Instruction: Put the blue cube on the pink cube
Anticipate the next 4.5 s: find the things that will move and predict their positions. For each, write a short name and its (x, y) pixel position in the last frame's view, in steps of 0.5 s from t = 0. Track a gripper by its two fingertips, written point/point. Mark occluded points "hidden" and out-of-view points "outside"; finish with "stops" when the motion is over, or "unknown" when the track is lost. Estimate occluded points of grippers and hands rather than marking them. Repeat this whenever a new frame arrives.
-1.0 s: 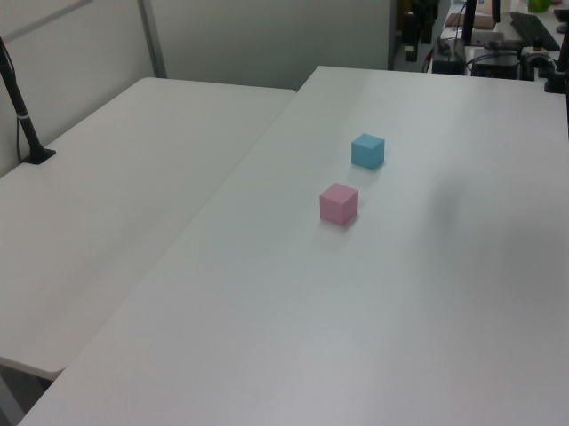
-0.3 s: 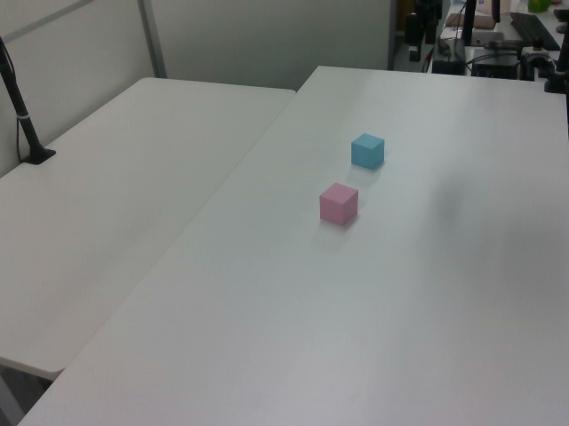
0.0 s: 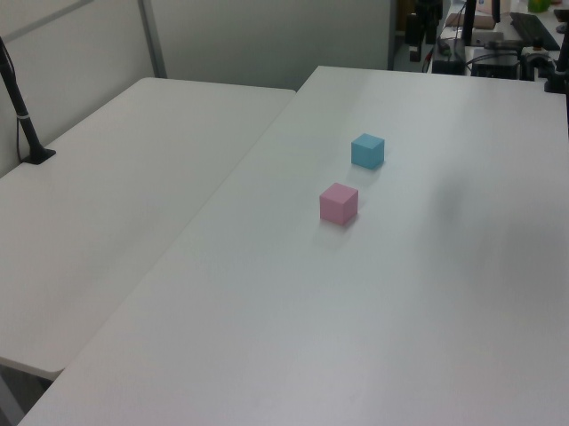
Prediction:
blue cube: (367, 151) (367, 151) (367, 151) (367, 151) (367, 151) (356, 145) (342, 148) (334, 165) (336, 178) (339, 181)
gripper: (431, 45)/(416, 62) (399, 73)/(384, 88) (377, 118)/(359, 135) (383, 130)/(366, 148) (376, 139)/(357, 155) (365, 139)/(354, 149) (337, 145)/(326, 156) (333, 168)/(323, 181) (340, 169)/(330, 184) (347, 160)/(331, 183)

